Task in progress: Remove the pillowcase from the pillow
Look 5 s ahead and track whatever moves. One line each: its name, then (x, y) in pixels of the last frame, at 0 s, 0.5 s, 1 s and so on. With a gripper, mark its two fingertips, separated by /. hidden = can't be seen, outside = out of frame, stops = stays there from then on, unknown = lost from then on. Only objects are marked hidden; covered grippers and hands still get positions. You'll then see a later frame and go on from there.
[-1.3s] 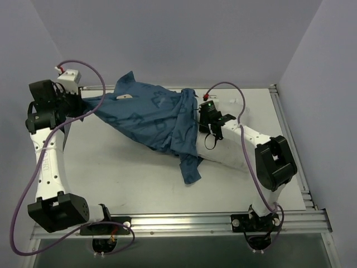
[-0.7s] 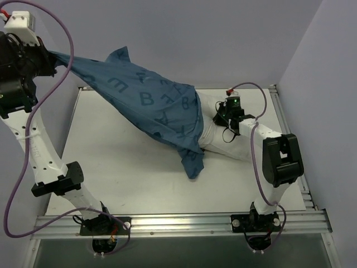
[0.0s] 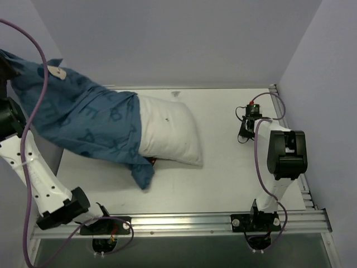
blue patterned pillowcase: (86, 118) (85, 130) (95, 130) (101, 129) (137, 102) (140, 93) (140, 98) (160, 115) (167, 120) (163, 120) (165, 119)
white pillow: (139, 127) (128, 132) (140, 131) (148, 130) (187, 118) (203, 113) (215, 114) (219, 117) (217, 117) (214, 118) (213, 117)
robot's left gripper: outside (48, 73)/(48, 73) (49, 73)/(49, 73) (49, 73)/(49, 73) (46, 63)/(46, 63) (15, 33)/(15, 33) (3, 53)/(3, 53) (75, 118)/(75, 118) (103, 155)/(114, 168) (130, 98)/(143, 109) (145, 105)/(145, 105)
robot's right gripper: (242, 136)/(242, 136) (196, 110)/(211, 109) (156, 131)/(172, 127) (174, 125)/(175, 125) (226, 120)/(226, 120) (235, 117)/(236, 117) (242, 117)/(243, 118) (262, 120)/(262, 120) (253, 121)/(253, 121) (249, 122)/(249, 122) (249, 122)/(250, 122)

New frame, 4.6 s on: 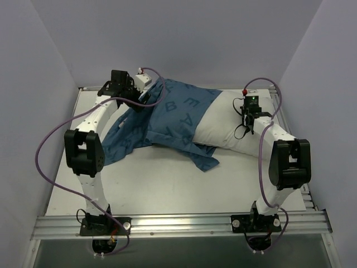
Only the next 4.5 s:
blue patterned pillowcase: (162, 120) (163, 118) (152, 113) (130, 100) (87, 89) (63, 99) (99, 123) (107, 126) stops
white pillow: (213, 118) (213, 117) (213, 117) (216, 112) (218, 113) (227, 106) (228, 106) (226, 107) stops
robot's left gripper: (132, 96)/(144, 107) (143, 105)/(143, 105) (109, 82)/(109, 82) (73, 63)/(73, 63) outside (40, 30)/(40, 30) (80, 66)/(99, 72) (87, 88)/(106, 95) (85, 140)/(105, 146) (75, 157)/(97, 161)
robot's right gripper: (249, 122)/(249, 122) (250, 122)/(250, 122) (248, 120)/(249, 121) (242, 118)/(243, 118) (262, 121)/(263, 121) (265, 122)/(266, 122) (264, 121)/(265, 121) (258, 120)/(269, 124) (255, 117)/(274, 124) (245, 125)/(265, 133)

